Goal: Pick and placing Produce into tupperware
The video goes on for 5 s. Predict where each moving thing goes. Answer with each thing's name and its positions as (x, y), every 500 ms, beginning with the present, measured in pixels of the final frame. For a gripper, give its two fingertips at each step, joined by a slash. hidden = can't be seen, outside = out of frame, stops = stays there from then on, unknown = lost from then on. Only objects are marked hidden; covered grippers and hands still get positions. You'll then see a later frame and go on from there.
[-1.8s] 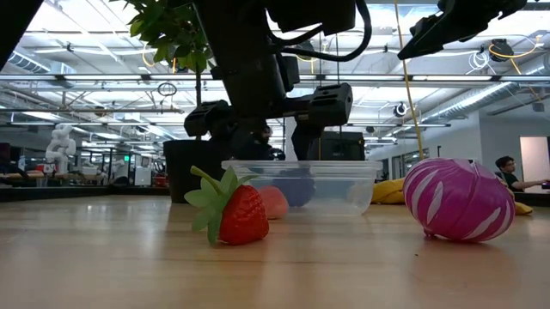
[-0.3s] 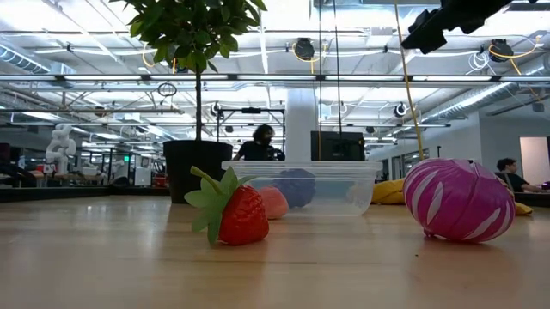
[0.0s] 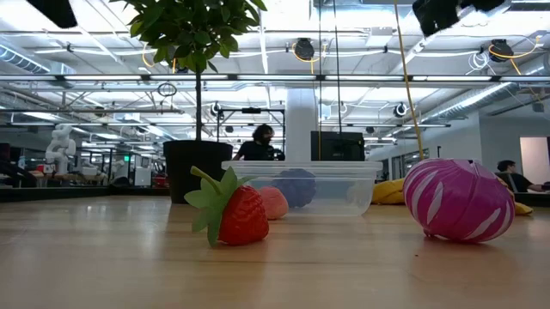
robot's left gripper: (73, 27)/outside (120, 46)/(172, 28) outside (264, 4)/outside (131, 53)/(160, 5) (152, 150)/(175, 133) (173, 163)/(195, 150) (182, 151)/(202, 143) (185, 155)/(208, 145) (196, 166)/(224, 154) (205, 154)/(228, 140)
robot's right gripper: outside/(422, 9) outside outside outside outside outside outside outside stops

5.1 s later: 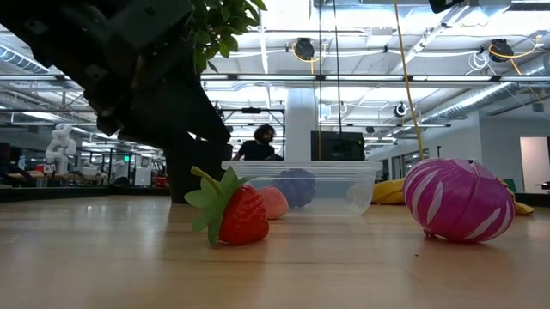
pink toy peach: (271, 203) (271, 203) (271, 203) (271, 203) (273, 203) (277, 203) (280, 203) (282, 203) stops
robot's left gripper: (204, 153)/(228, 138) (214, 197)/(244, 185) (232, 201)/(266, 185) (237, 212)/(274, 194) (240, 215)/(278, 196) (247, 220)/(287, 202) (257, 218)/(275, 210) (256, 218)/(276, 209) (255, 222)/(288, 203) (259, 230)/(294, 213) (258, 232)/(293, 213)

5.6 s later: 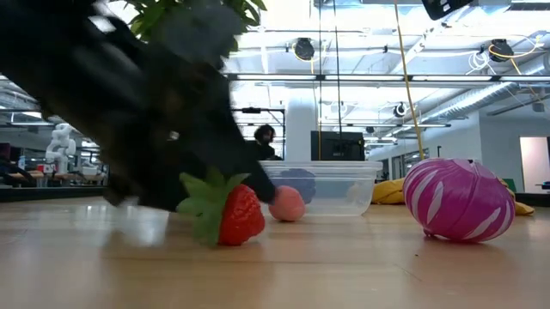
red toy strawberry: (223, 210) (235, 210) stops
robot's left gripper: (237, 215)/(269, 192) (181, 109)/(193, 104) (110, 100)/(120, 110) (88, 87)/(98, 95) (81, 77)/(91, 82) stops
robot's right gripper: outside outside outside/(361, 28) (353, 57)/(313, 71) (332, 129)/(293, 128) (307, 129)/(271, 123) (286, 167)/(253, 154) (291, 178)/(258, 164) (284, 177)/(256, 165) (289, 181)/(261, 169) (294, 192)/(266, 180)

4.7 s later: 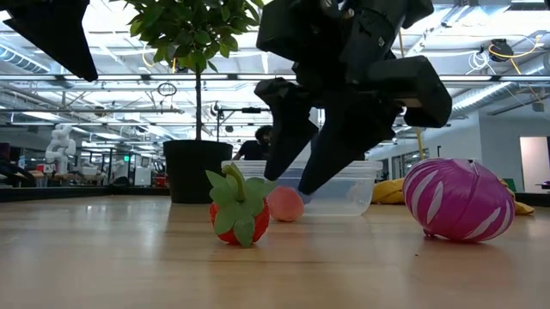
pink toy peach: (285, 203) (296, 203) (302, 204) (303, 204) (303, 204) (302, 204) (306, 175) (316, 117) (324, 112) (331, 147) (334, 169)
robot's left gripper: (82, 77)/(92, 82) (83, 78)/(93, 82) (85, 79)/(95, 82) (88, 78)/(98, 81) (89, 79)/(99, 81) (90, 78)/(100, 81) (92, 79)/(102, 81) (97, 77)/(106, 79) stops
robot's right gripper: (297, 190)/(269, 178) (297, 226)/(268, 210) (302, 229)/(272, 212) (317, 223)/(285, 205) (318, 222)/(286, 204) (308, 216)/(288, 205) (299, 186)/(281, 176) (326, 105)/(311, 101) (336, 143)/(323, 139) (342, 170)/(329, 165) (335, 168)/(324, 164)

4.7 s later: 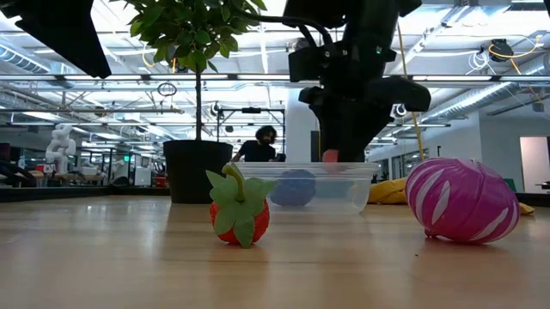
red toy strawberry: (239, 209) (239, 209) (239, 209) (239, 209) (239, 209) (239, 209) (239, 209) (239, 209) (241, 203) (243, 197) (243, 197)
pink toy peach: (333, 161) (334, 174) (335, 186) (335, 196) (330, 196) stops
robot's left gripper: (97, 77)/(106, 79) (97, 78)/(107, 79) (99, 78)/(108, 79) (99, 78)/(107, 79) (107, 79)/(114, 76) (175, 104)/(178, 94) (236, 99)/(250, 62) (235, 168)/(258, 136) (234, 225)/(257, 212) (245, 185)/(269, 166) (193, 130)/(207, 127)
robot's right gripper: (338, 169)/(326, 165) (335, 168)/(324, 164) (336, 169)/(323, 164) (332, 163)/(314, 151) (350, 91)/(328, 84) (408, 39)/(388, 44) (406, 32)/(385, 37) (406, 32)/(384, 36) (404, 30)/(382, 35) (402, 28)/(380, 33) outside/(370, 9)

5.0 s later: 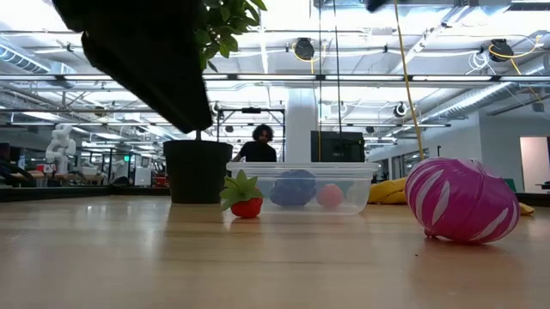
red toy strawberry: (243, 197) (243, 197) (243, 197) (243, 197) (243, 197) (243, 197) (262, 198) (275, 199) (279, 199) (285, 199) (306, 199)
robot's left gripper: (193, 130)/(207, 127) (102, 39)/(112, 33) (81, 14)/(87, 5) (82, 15)/(88, 6) (94, 21)/(101, 15) (100, 26)/(107, 20) stops
robot's right gripper: outside/(370, 9) (379, 72)/(338, 70) (280, 103)/(249, 88) (263, 116)/(233, 105) (257, 154)/(230, 143) (247, 156)/(226, 146) (258, 205)/(234, 192) (264, 215)/(240, 201) (278, 215)/(252, 201) (286, 209)/(259, 193) (299, 213)/(271, 197)

